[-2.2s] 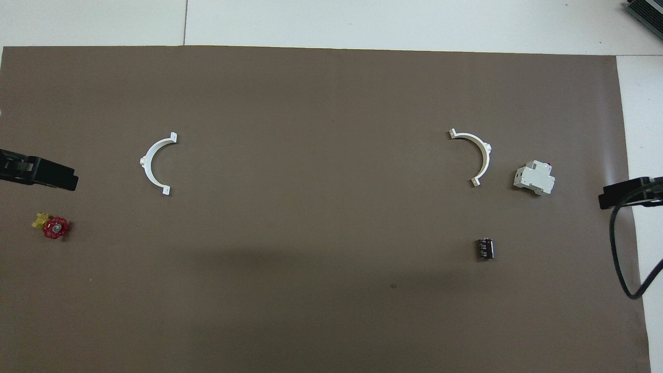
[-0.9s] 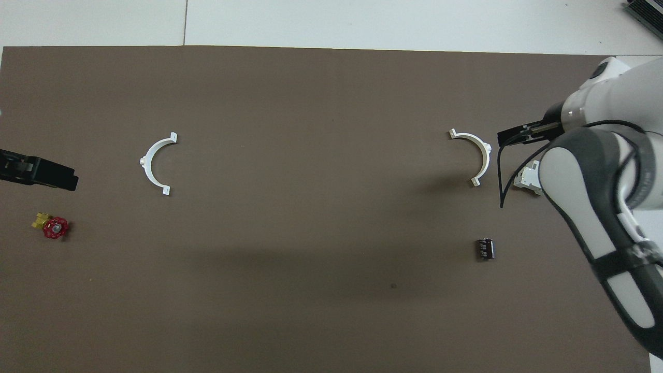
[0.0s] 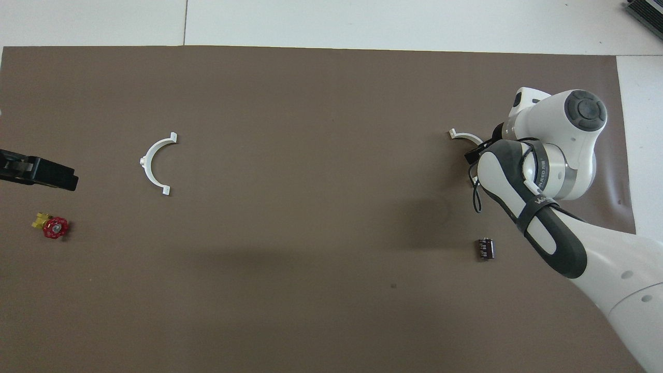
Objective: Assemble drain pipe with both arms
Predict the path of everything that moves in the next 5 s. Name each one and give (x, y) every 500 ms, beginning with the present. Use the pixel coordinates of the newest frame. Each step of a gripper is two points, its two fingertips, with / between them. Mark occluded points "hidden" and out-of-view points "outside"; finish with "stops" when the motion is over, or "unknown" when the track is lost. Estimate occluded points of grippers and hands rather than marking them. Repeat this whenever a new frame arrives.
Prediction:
white half-ring pipe clamp: (472, 156) (472, 156) (470, 158) (445, 154) (380, 175) (347, 193) (331, 199) stops
robot's left gripper: (69, 182)/(9, 173) (69, 182)/(9, 173) (69, 182)/(9, 173) (69, 182)/(9, 173) (69, 182)/(9, 173) (69, 182)/(9, 173) (75, 180)/(16, 171) (90, 173)/(40, 165) (115, 168)/(70, 162) (137, 164)/(99, 160) (153, 163)/(119, 160)
robot's right gripper: (496, 139)/(470, 155) (496, 143)/(476, 156) (489, 144)/(482, 148) (465, 145)/(457, 148) (399, 175)/(390, 175) (360, 196)/(352, 196) (345, 199)/(337, 199) stops

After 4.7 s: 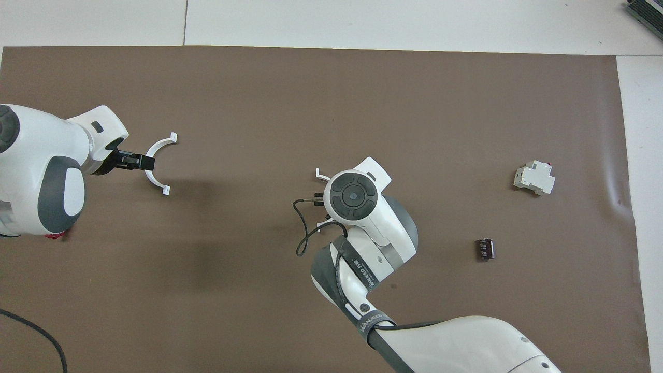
white half-ring pipe clamp: (159, 164) (159, 164) (159, 164) (158, 163) (185, 165) (234, 176) (272, 190) (287, 196) (294, 199) (299, 201) (301, 202)
robot's left gripper: (147, 163)/(111, 159) (156, 163)/(123, 159) (157, 160)/(126, 157) (149, 157)/(140, 156) (167, 159)/(159, 158) (229, 169)/(221, 168) (267, 187)/(259, 186) (277, 192)/(269, 191) (287, 197)/(279, 197) (291, 196)/(283, 195) (293, 197)/(285, 197)
robot's right gripper: (347, 201)/(339, 200) (349, 201)/(339, 201) (362, 193)/(326, 192) (441, 155)/(398, 152) (527, 158)/(480, 158) (598, 172)/(548, 170) outside/(613, 177) outside/(609, 184) (661, 190)/(600, 186) stops

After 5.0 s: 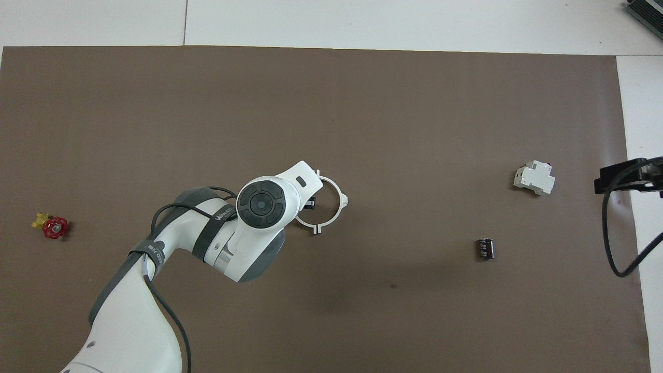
robot's left gripper: (293, 197)/(285, 197) (295, 196)/(287, 196) (295, 196)/(287, 196) (295, 197)/(287, 196) (295, 197)/(287, 196) (295, 197)/(287, 196) (296, 196)/(287, 195) (303, 196)/(281, 194) (300, 190)/(263, 189) (241, 183)/(200, 182) (164, 188)/(119, 183)

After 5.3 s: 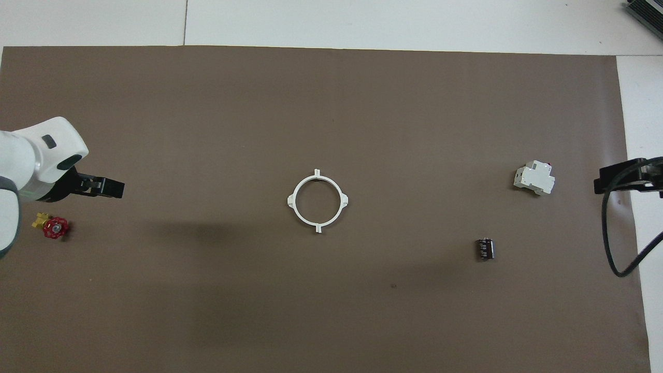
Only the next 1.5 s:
robot's left gripper: (115, 191)/(68, 186) (56, 165)/outside (27, 160)/outside (34, 172)/outside

